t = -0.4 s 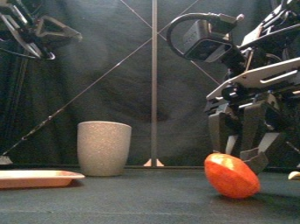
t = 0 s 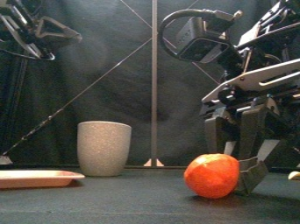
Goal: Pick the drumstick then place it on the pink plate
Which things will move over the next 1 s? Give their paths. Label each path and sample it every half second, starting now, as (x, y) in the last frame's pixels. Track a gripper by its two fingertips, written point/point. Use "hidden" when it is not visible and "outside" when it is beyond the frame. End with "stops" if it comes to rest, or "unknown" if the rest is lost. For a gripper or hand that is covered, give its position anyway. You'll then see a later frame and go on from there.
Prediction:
orange toy drumstick: (212, 176) (201, 174) (142, 127)
right gripper: (243, 195)/(222, 187) (241, 195)/(228, 189) (181, 153)/(172, 149)

